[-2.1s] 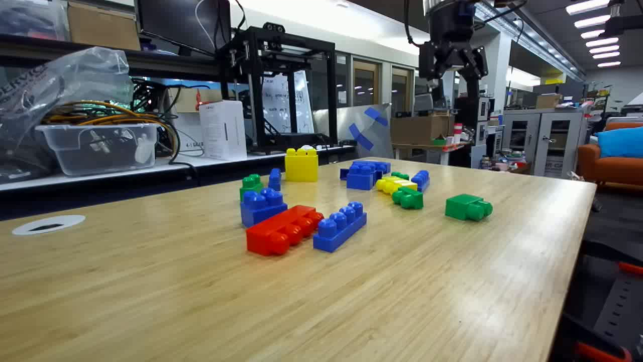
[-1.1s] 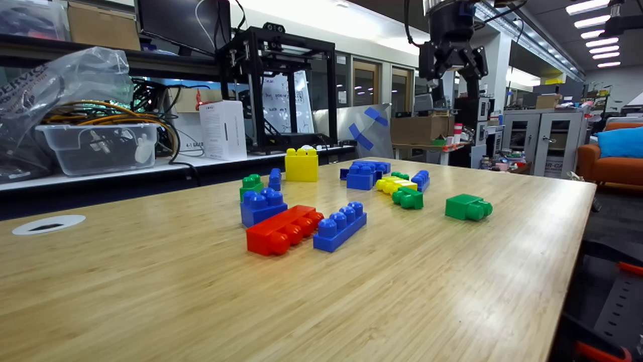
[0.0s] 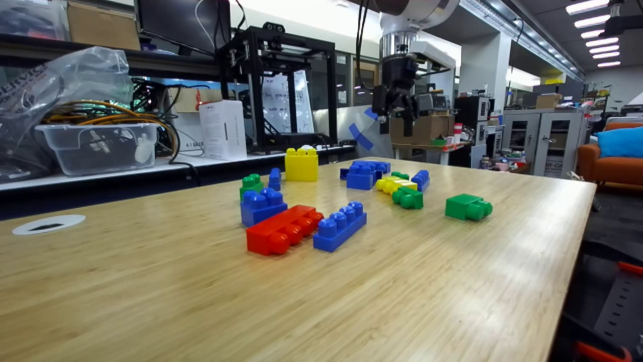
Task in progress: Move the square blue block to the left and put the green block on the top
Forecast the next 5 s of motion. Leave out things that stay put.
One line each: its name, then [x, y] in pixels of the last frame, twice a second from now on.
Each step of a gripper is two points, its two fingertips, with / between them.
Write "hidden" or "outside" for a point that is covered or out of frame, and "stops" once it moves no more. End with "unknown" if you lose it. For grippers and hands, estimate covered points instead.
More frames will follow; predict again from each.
gripper: [408, 136]/[387, 134] [389, 142]/[376, 141] [379, 147]/[371, 148] [369, 157]/[363, 158] [367, 165]/[361, 165] [366, 170]/[360, 167] [364, 171]/[358, 168] [358, 172]/[352, 171] [359, 171]/[354, 175] [368, 173]/[365, 179] [372, 186]/[370, 192]

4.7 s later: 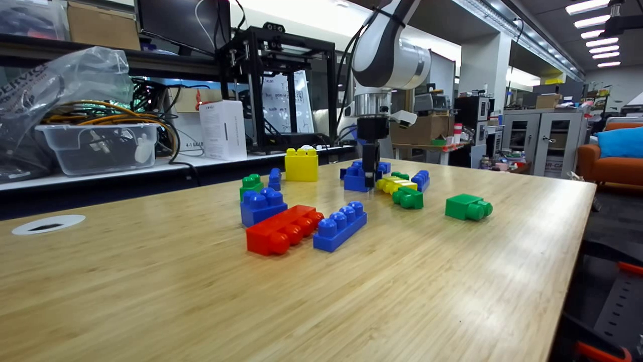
gripper: [373, 181]/[370, 187] [367, 185]/[364, 192] [364, 177]/[352, 184] [365, 177]/[348, 184] [365, 176]/[347, 184] [364, 175]/[346, 183] [361, 172]/[344, 181] [359, 171]/[342, 180] [359, 170]/[342, 180] [359, 177]/[345, 185] [359, 179]/[345, 187]

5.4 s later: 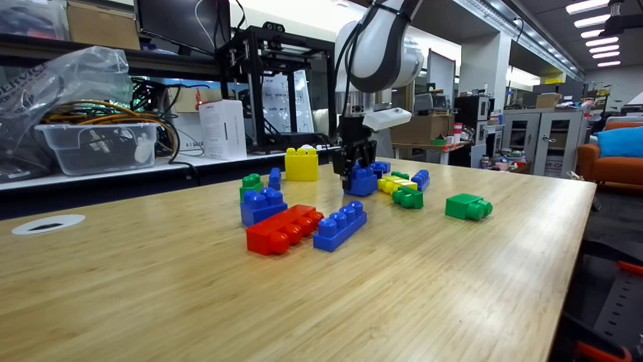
square blue block: [360, 182] [357, 185] [352, 188] stops
gripper: [362, 182]/[347, 189] [360, 186]/[343, 192] [354, 189]/[337, 195] [351, 191]/[334, 197] [351, 191]/[333, 198] [357, 191]/[333, 201] [357, 167]/[332, 175] [380, 134]/[352, 139] [389, 139]/[361, 141] [390, 153]/[362, 155] [397, 160]/[369, 163]

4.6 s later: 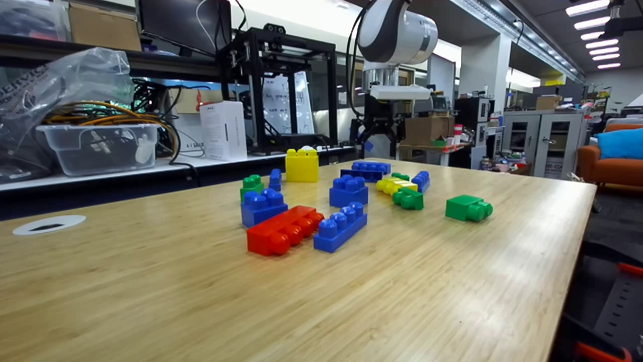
small green block: [400, 180] [400, 180] [400, 180] [400, 180] [400, 180] [400, 180] [400, 180] [400, 180] [393, 169] [381, 147] [374, 140]
gripper: [391, 156]/[363, 158] [398, 160]/[370, 163] [404, 164]/[377, 167] [409, 167]/[382, 171] [409, 168]/[383, 172] [408, 168]/[383, 172] [409, 173]/[384, 177] [403, 179]/[387, 181] [397, 177]/[388, 178] [373, 138]/[365, 139] [359, 131]/[355, 130]

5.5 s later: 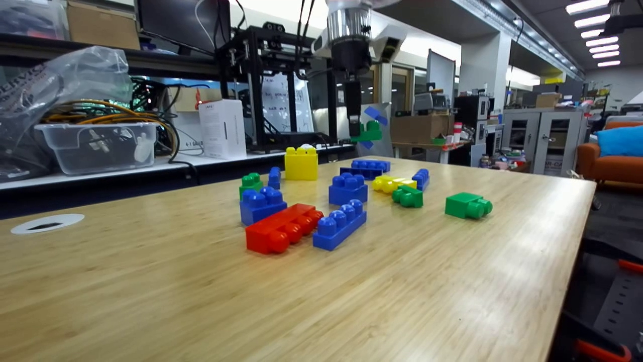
small green block: [366, 132] [364, 135] [363, 138] [362, 140] [363, 145] [358, 149] [351, 151] [348, 156] [347, 162] [347, 169] [347, 171]
gripper: [355, 137]/[356, 137] [354, 141]/[360, 141] [349, 145]/[358, 144] [349, 145]/[358, 144] [352, 149]/[361, 148] [346, 155]/[358, 153] [339, 156]/[352, 155] [332, 157]/[345, 156] [331, 165]/[343, 165] [334, 171]/[347, 172] [334, 173]/[347, 174]

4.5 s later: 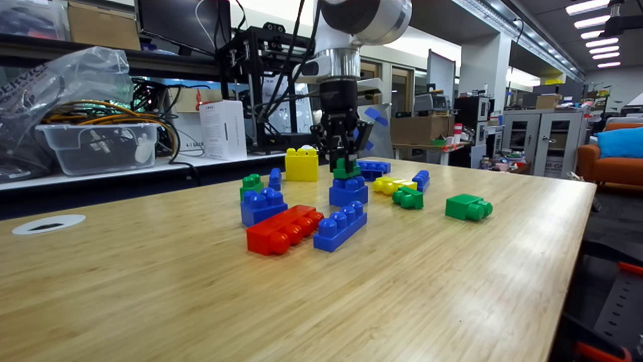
square blue block: [349, 192] [350, 193] [351, 193] [353, 194] [352, 195] [354, 195] [356, 195] [364, 197] stops
small green block: [347, 169] [347, 171] [347, 174] [347, 176] [346, 177] [347, 177] [349, 177] [358, 179] stops
gripper: [334, 172]/[348, 173] [334, 173]/[348, 174] [335, 178]/[349, 179] [334, 179]/[348, 180] [333, 179]/[346, 180] [336, 179]/[349, 181] [335, 179]/[350, 181] [329, 179]/[362, 182] [325, 174]/[360, 178] [324, 159]/[357, 163] [334, 155]/[359, 158]

